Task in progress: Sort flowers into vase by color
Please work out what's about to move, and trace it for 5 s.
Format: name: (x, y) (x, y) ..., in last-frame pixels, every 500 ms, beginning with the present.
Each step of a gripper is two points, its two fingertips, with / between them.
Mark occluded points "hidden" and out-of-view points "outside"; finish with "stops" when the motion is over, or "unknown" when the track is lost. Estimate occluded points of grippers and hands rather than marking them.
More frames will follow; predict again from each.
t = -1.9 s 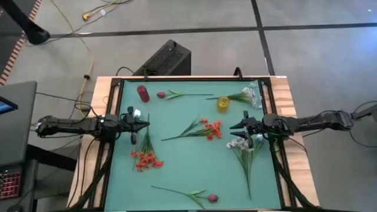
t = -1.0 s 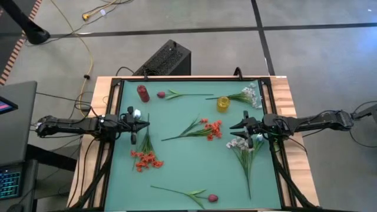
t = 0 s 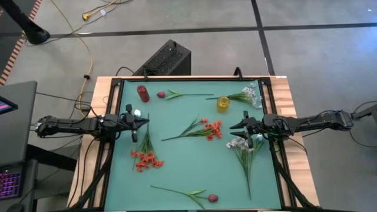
white flower bunch: (243, 160) (243, 160) (243, 160) (243, 160) (243, 160) (243, 160) (241, 160) (221, 142) (215, 120) (212, 99) (215, 84)
robot's left gripper: (149, 121)/(149, 121) (148, 114)/(148, 114) (149, 110)/(149, 110) (153, 105)/(157, 112) (157, 105)/(160, 114) (157, 106)/(160, 115) (158, 107)/(160, 116) (159, 108)/(161, 117) (159, 108)/(161, 117) (156, 101)/(159, 109) (155, 100)/(159, 108)
robot's right gripper: (230, 133)/(229, 128) (229, 130)/(229, 125) (228, 118)/(229, 114) (233, 143)/(236, 140) (243, 169)/(247, 168) (243, 176)/(250, 174) (242, 175)/(247, 174) (226, 159)/(226, 159) (214, 124)/(214, 123) (213, 100)/(213, 100) (220, 90)/(220, 90)

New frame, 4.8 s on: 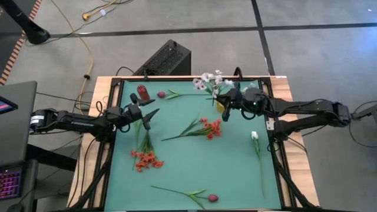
white flower bunch: (211, 87) (221, 81) (228, 77) (228, 76) (228, 78) (225, 81) (221, 84) stops
robot's right gripper: (213, 95)/(213, 95) (226, 87)/(227, 86) (225, 88)/(225, 88) (225, 88)/(226, 87) (227, 89)/(227, 89) (225, 93)/(227, 91) (227, 103)/(232, 99) (237, 115)/(243, 113) (233, 104)/(237, 97) (240, 101)/(243, 94) (244, 101)/(245, 98)

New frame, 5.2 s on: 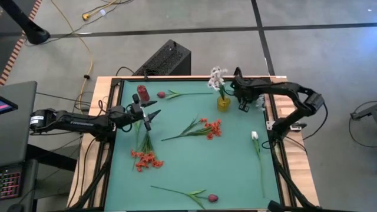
white flower bunch: (246, 95) (264, 77) (269, 68) (271, 64) (269, 64) (268, 64) (263, 69) (263, 69) (256, 71) (248, 73) (245, 74)
robot's right gripper: (249, 98)/(249, 98) (264, 78)/(264, 78) (273, 64)/(273, 64) (267, 67)/(267, 67) (275, 60)/(275, 59) (266, 67)/(266, 66) (263, 70)/(263, 70) (262, 70)/(262, 70) (251, 74)/(251, 73) stops

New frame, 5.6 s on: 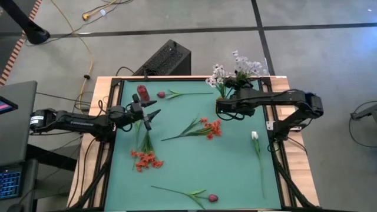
white flower bunch: (242, 75) (240, 77) (238, 79) (236, 82) stops
white tulip: (259, 161) (259, 161) (259, 161) (259, 161) (259, 161) (259, 161) (259, 161) (259, 161) (259, 161) (255, 162) (241, 150)
robot's right gripper: (244, 75)/(243, 75) (243, 79)/(241, 78) (242, 82)/(239, 80) (234, 96)/(230, 90) (227, 120)/(230, 113) (241, 145)/(247, 141) (252, 158)/(259, 156) (257, 159)/(264, 157) (258, 162)/(265, 161) (256, 163)/(257, 163) (239, 148)/(239, 148)

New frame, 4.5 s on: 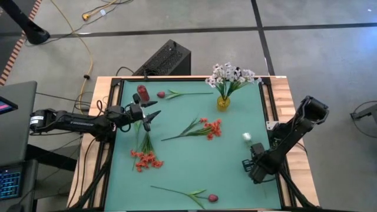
white tulip: (255, 162) (241, 150) (230, 136) (226, 118) (229, 102) (225, 108) (222, 113) (220, 101) (226, 95) (227, 93) (227, 90)
robot's right gripper: (256, 163)/(257, 163) (239, 148)/(239, 148) (227, 136)/(227, 136) (228, 111)/(228, 110) (234, 104)/(234, 104) (220, 115)/(221, 114) (217, 109)/(217, 109) (219, 94)/(219, 94) (223, 90)/(223, 90) (224, 91)/(224, 90) (226, 89)/(226, 89)

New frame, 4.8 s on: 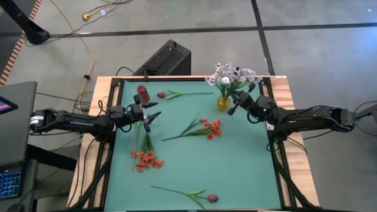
white tulip: (226, 91) (229, 90) (237, 93) (239, 93) stops
robot's left gripper: (158, 104)/(161, 112) (158, 104)/(161, 112) (158, 104)/(161, 112) (158, 104)/(161, 112) (163, 116)/(162, 125) (164, 126)/(163, 134) (150, 121)/(154, 126) (136, 128)/(142, 131) (135, 127)/(142, 131) (137, 128)/(144, 131) (141, 129)/(143, 130)
robot's right gripper: (226, 89)/(227, 88) (227, 90)/(228, 88) (226, 93)/(230, 89) (229, 98)/(236, 93) (232, 117)/(238, 114) (205, 134)/(210, 129) (193, 132)/(198, 125) (189, 134)/(193, 125) (193, 151)/(195, 141) (196, 153)/(198, 143) (198, 160)/(200, 150)

